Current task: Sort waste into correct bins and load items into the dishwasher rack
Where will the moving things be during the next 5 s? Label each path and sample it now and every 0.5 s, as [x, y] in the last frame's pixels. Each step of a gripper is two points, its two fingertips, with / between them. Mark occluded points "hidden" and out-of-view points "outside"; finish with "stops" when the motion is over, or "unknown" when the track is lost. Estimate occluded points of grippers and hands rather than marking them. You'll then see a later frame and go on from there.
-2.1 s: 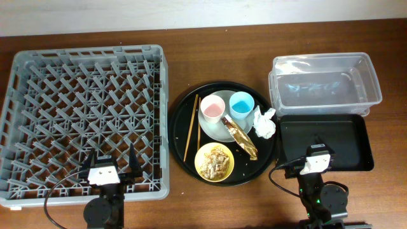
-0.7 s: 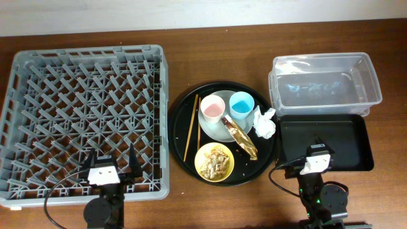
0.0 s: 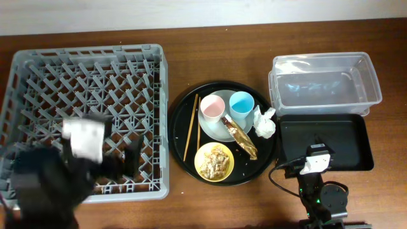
wooden chopstick: [191, 128] [191, 128] [191, 128] [191, 128] [191, 128] [191, 128] [191, 128] [191, 128] [191, 128] [191, 128] [180, 107]
robot's left gripper: [101, 127]/[142, 137] [135, 116]/[164, 120] [140, 118]/[160, 121] [170, 117]/[178, 118] [189, 128]/[198, 130] [187, 130]/[195, 131] [189, 130]/[197, 131] [185, 130]/[192, 131] [185, 131]/[192, 132] [185, 131]/[192, 132] [191, 118]/[191, 118]

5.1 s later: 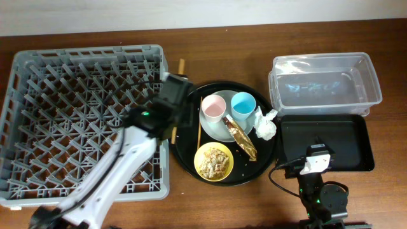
wooden chopstick: [177, 102] hidden hidden hidden hidden hidden hidden hidden hidden [158, 126] [158, 126]
wooden chopstick: [200, 127] [200, 127] [200, 127] [200, 127] [199, 130] [192, 130] [178, 123] [164, 116] [156, 116] [158, 126] [158, 126]
yellow bowl: [214, 162] [214, 162] [213, 161] [212, 161] [218, 162] [226, 163] stops
food scraps: [214, 163] [214, 163] [214, 162] [213, 162] [218, 163] [226, 165] stops
robot's left gripper: [181, 109]/[181, 109] [144, 116]/[157, 115] [190, 141]/[190, 141] [200, 157]/[200, 157] [190, 154]/[190, 154] [192, 139]/[203, 140] [195, 137]/[195, 137] [199, 129]/[199, 129] [146, 119]/[147, 119] [128, 125]/[150, 123] [100, 142]/[134, 129]

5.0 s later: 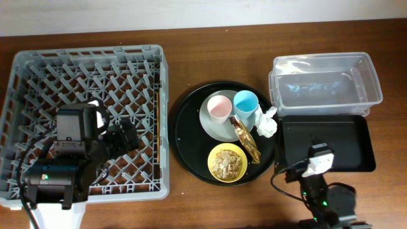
pink cup: [219, 109] [219, 109] [219, 109] [219, 109] [219, 109] [219, 106] [219, 103] stops
gold foil wrapper: [246, 139] [246, 139] [246, 139] [246, 139] [246, 139] [266, 124] [291, 105] [312, 89] [315, 87] stops
yellow bowl: [227, 162] [227, 162] [227, 162] [223, 162] [219, 163] stops
food scraps: [227, 164] [227, 164] [227, 164] [223, 164] [218, 165] stops
robot's right gripper: [276, 142]/[309, 135] [255, 137]/[278, 134] [256, 146]/[273, 143] [246, 163]/[248, 163] [244, 149]/[263, 144] [251, 152]/[256, 151] [298, 86]/[298, 86] [294, 83]/[315, 89] [255, 141]/[273, 139] [257, 132]/[277, 129] [256, 133]/[275, 129]

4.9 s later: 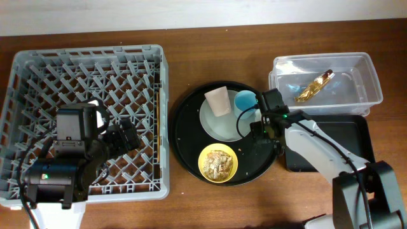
blue cup: [245, 104] [245, 104] [245, 104] [245, 104] [245, 104] [245, 104] [245, 104] [249, 102] [243, 107] [222, 115] [202, 122]
gold foil wrapper: [315, 87] [315, 87] [315, 87] [318, 87] [323, 88] [327, 88] [327, 88] [327, 88] hidden hidden hidden
crumpled white napkin: [266, 122] [265, 122] hidden hidden hidden [291, 82] [291, 82] [291, 82] [291, 82] [291, 82] hidden
robot's left gripper: [99, 142]/[134, 128] [99, 142]/[134, 128] [99, 142]/[134, 128] [99, 142]/[134, 128] [99, 142]/[134, 128] [99, 142]/[134, 128] [99, 142]/[134, 128] [99, 142]/[134, 128] [101, 131]/[135, 118] [183, 118]/[182, 151] [196, 114]/[197, 153]
robot's right gripper: [257, 134]/[277, 130] [266, 128]/[274, 126] [271, 116]/[271, 116] [289, 84]/[322, 87] [200, 82]/[222, 73] [216, 86]/[216, 86] [231, 96]/[243, 90] [237, 112]/[241, 111] [243, 117]/[243, 117] [228, 122]/[228, 122] [202, 141]/[201, 139]

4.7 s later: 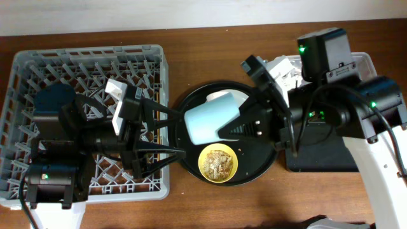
pink cup: [219, 106] [219, 106] [219, 106] [219, 106] [219, 106] [219, 106] [221, 108] [224, 113] [229, 120] [234, 127] [234, 127]
blue cup: [212, 119] [196, 123] [157, 111] [128, 84] [146, 73] [148, 78] stops
robot's left gripper: [183, 117]/[182, 151] [201, 115]/[205, 152] [199, 121]/[202, 142] [115, 86]/[134, 80] [137, 74]/[155, 72] [129, 78]/[158, 75] [99, 84]/[134, 74] stops
robot's right gripper: [220, 135]/[220, 135] [199, 138]/[199, 136] [201, 139]/[198, 130] [257, 110]/[282, 98] [257, 110]/[282, 98] [257, 110]/[282, 98] [251, 104]/[274, 91] [203, 94]/[229, 89] [240, 105]/[259, 102] [188, 151]/[217, 136] [187, 167]/[204, 159]

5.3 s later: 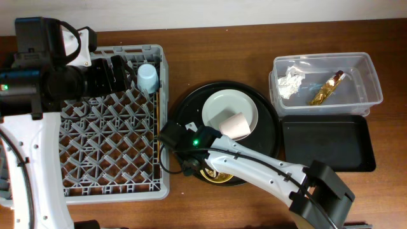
pink cup: [234, 127] [234, 127] [234, 127] [233, 127] [233, 127] [233, 127] [233, 127] [233, 127] [228, 123] [219, 116] [218, 106]
yellow bowl: [218, 163] [219, 163] [239, 160] [319, 127] [318, 126] [322, 125] [255, 144] [213, 159] stops
food scraps: [218, 165] [218, 165] hidden [325, 134] [325, 149] stops
robot's right gripper: [189, 164]/[203, 157] [200, 170]/[209, 166] [214, 173]/[214, 173] [317, 115]/[317, 115] [322, 121]/[322, 121] [338, 117]/[338, 117] [215, 152]/[215, 152] [216, 128]/[237, 118] [222, 132]/[231, 126] [219, 126]/[227, 124] [215, 107]/[222, 107]

